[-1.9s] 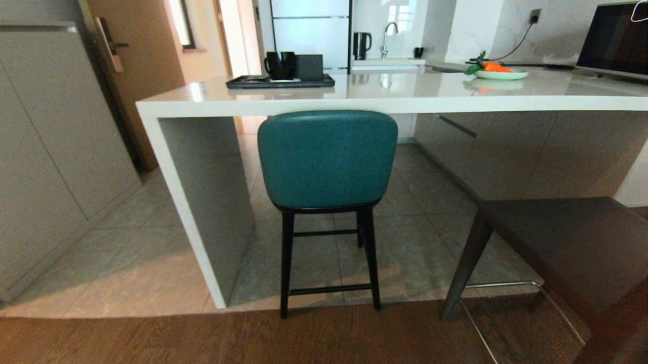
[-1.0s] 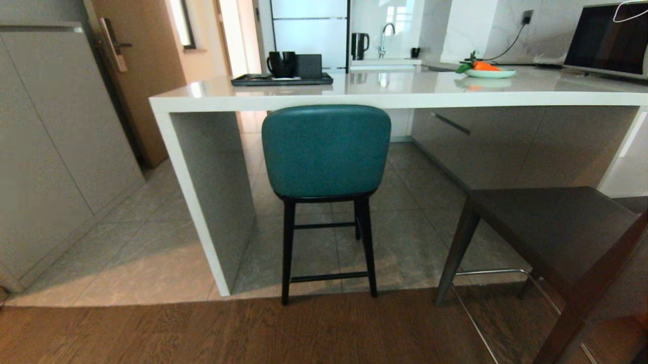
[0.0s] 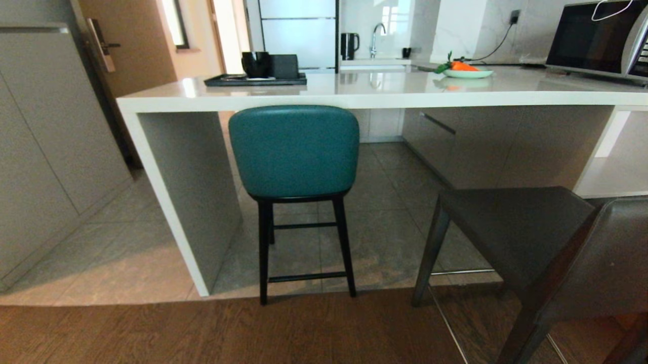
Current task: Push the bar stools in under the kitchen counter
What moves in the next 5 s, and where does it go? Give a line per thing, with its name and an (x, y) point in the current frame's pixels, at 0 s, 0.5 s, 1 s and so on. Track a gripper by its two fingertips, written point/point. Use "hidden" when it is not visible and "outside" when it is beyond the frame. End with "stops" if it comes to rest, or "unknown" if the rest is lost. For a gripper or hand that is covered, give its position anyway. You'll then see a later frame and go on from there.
dark grey leather bar stool: (549, 270) (533, 269) (513, 268) (491, 268) (456, 265) (441, 262) (434, 257) (427, 252) (423, 249) stops

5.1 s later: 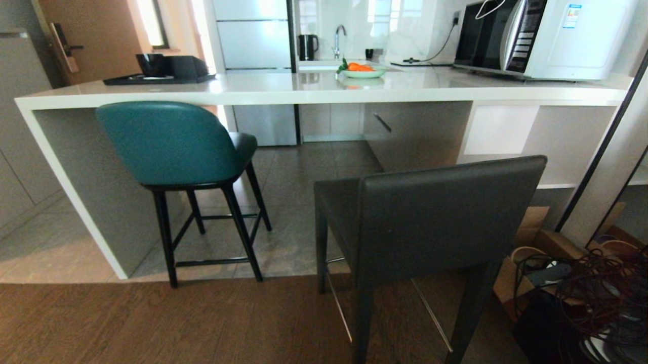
dark grey leather bar stool: (423, 249) (423, 249) (423, 249) (423, 249) (423, 249) (423, 249) (423, 249) (423, 249) (417, 248) (414, 248) (408, 247)
robot's right gripper: outside (561, 282)/(561, 280) (416, 325)/(417, 323) (395, 259)/(396, 258) (387, 252)/(388, 251) (360, 243)/(362, 242) (354, 243)/(355, 242) (395, 261)/(396, 260) (374, 234)/(375, 233) (351, 230)/(352, 229) (344, 215)/(346, 214)

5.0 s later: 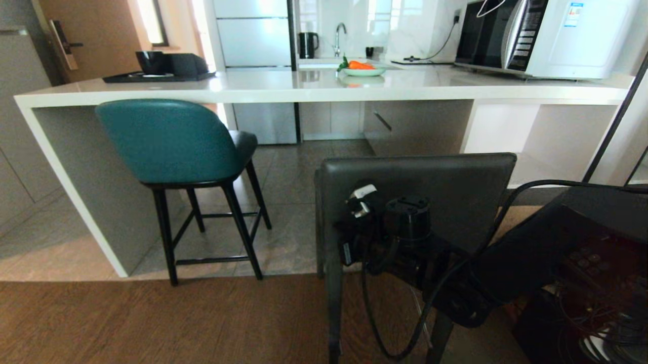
dark grey leather bar stool: (408, 247) (406, 246) (405, 246) (404, 246) (404, 246) (404, 246) (404, 246) (396, 246) (371, 246) (346, 246) (328, 247)
robot's right gripper: (344, 215)/(346, 214) (343, 222)/(344, 222) (390, 212)/(391, 212) (516, 236)/(517, 236) (624, 276)/(626, 276) outside outside outside stops

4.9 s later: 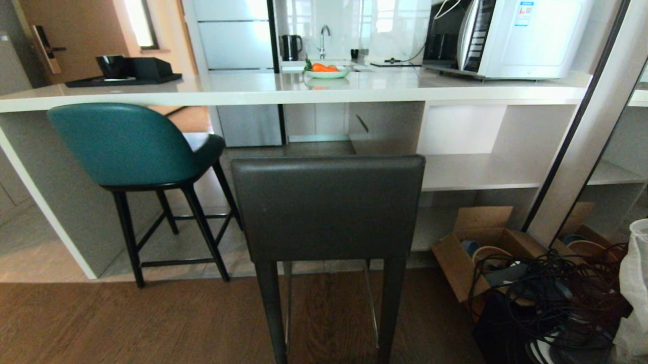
robot's left gripper: outside outside outside (34, 311)/(36, 312) (200, 263)/(202, 263) (274, 244)/(275, 244) (276, 238)/(277, 238) (272, 231)/(274, 231) (273, 228)/(274, 228) (267, 239)/(269, 239) (263, 279)/(264, 279)
robot's right gripper: outside outside outside (636, 305)/(637, 305) (501, 274)/(502, 274) (429, 238)/(430, 238) (409, 219)/(410, 219) (394, 202)/(396, 202) (390, 193)/(391, 193) (404, 225)/(405, 225) (409, 262)/(411, 262)

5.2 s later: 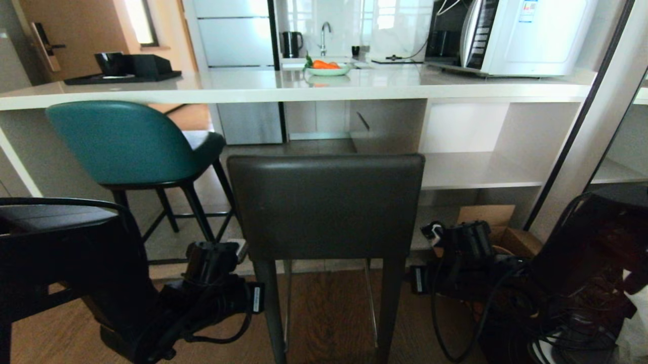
dark grey leather bar stool: (327, 246) (327, 246) (326, 242) (325, 237) (329, 240) (336, 245) (340, 248) stops
robot's left gripper: (264, 281)/(265, 282) (267, 280)/(269, 280) (269, 283)/(270, 283) (269, 281)/(270, 281) (256, 279)/(257, 279) (244, 282)/(245, 282) (242, 291)/(244, 291) (214, 248)/(232, 252) (226, 212)/(248, 217) (227, 212)/(240, 225) (229, 203)/(245, 224)
robot's right gripper: (405, 270)/(406, 270) (397, 271)/(398, 271) (394, 264)/(395, 264) (393, 261)/(394, 262) (407, 264)/(408, 264) (412, 268)/(413, 268) (422, 275)/(423, 275) (482, 223)/(483, 223) (483, 183)/(483, 183) (462, 201)/(462, 201) (460, 199)/(460, 199)

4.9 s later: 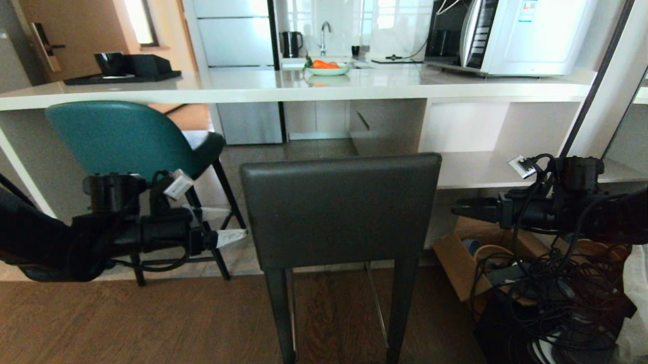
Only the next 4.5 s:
dark grey leather bar stool: (340, 248) (342, 248) (347, 248) (353, 248) (355, 249) (350, 249) (346, 249) (342, 249) stops
robot's left gripper: (229, 206)/(244, 226) (236, 192)/(252, 212) (263, 201)/(278, 223) (271, 212)/(285, 235) (278, 210)/(292, 236) (281, 199)/(295, 224) (280, 199)/(295, 223) (273, 202)/(288, 222) (274, 202)/(289, 222) (275, 204)/(285, 217)
robot's right gripper: (460, 200)/(461, 200) (443, 202)/(443, 202) (429, 197)/(429, 196) (413, 205)/(413, 204) (412, 209)/(411, 208) (407, 205)/(407, 204) (405, 207)/(405, 206) (397, 205)/(397, 205) stops

